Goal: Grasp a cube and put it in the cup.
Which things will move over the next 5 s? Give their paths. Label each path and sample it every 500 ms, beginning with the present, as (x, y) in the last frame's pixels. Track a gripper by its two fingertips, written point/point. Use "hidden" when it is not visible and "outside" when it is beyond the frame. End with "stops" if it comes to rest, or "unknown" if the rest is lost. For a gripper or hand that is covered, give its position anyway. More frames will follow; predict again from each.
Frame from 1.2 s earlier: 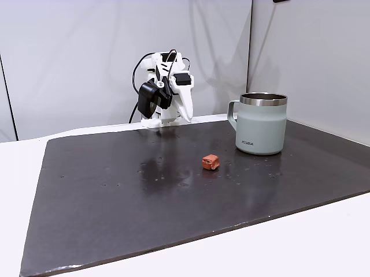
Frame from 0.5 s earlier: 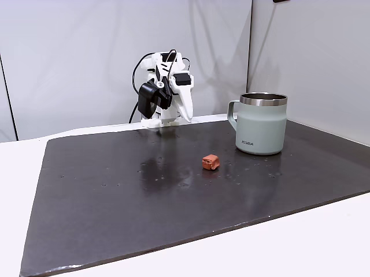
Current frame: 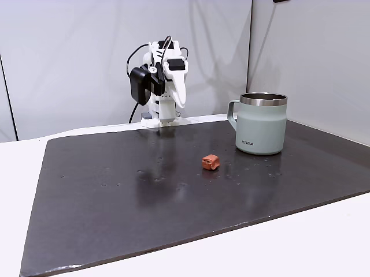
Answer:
gripper: (182, 108)/(182, 108) (185, 81)/(185, 81) (191, 93)/(191, 93) (209, 106)/(209, 106) (210, 93)/(210, 93) (192, 102)/(192, 102) (197, 120)/(197, 120) (206, 131)/(206, 131) (207, 139)/(213, 139) (207, 144)/(229, 145) (202, 164)/(222, 170)

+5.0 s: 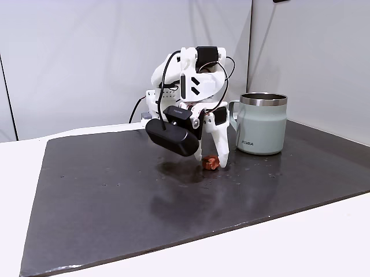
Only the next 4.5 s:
small red cube: (210, 162) (208, 161) (204, 139) (210, 98) (222, 76) (234, 53) (245, 62) (255, 79) hidden hidden
gripper: (202, 164)/(222, 170) (201, 167)/(210, 170) (202, 161)/(209, 162) (202, 89)/(208, 86) (200, 61)/(206, 57) (234, 55)/(240, 52) (238, 79)/(244, 78) (254, 93)/(259, 92) (258, 92)/(267, 90) (257, 89)/(277, 85)

